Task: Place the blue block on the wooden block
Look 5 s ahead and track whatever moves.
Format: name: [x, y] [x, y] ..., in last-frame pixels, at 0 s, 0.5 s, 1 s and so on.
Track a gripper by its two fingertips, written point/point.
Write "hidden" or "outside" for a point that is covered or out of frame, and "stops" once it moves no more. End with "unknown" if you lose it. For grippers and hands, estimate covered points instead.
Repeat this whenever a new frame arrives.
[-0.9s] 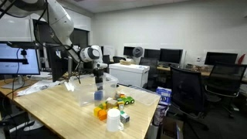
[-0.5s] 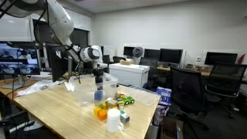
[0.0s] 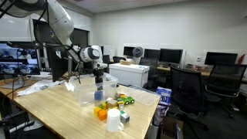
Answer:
blue block: [98, 96] [98, 96] [98, 96] [98, 96] [98, 96] [99, 96] [99, 91] [100, 80] [110, 73] [114, 83] [115, 97]
gripper: [99, 91]/[102, 90] [99, 91]/[102, 90] [99, 91]/[102, 90] [99, 91]/[102, 90] [99, 92]/[101, 90] [98, 99]/[100, 97] [100, 97]/[100, 95] [99, 82]/[98, 80] [108, 69]/[109, 68] [116, 95]/[119, 91] [114, 102]/[116, 99]

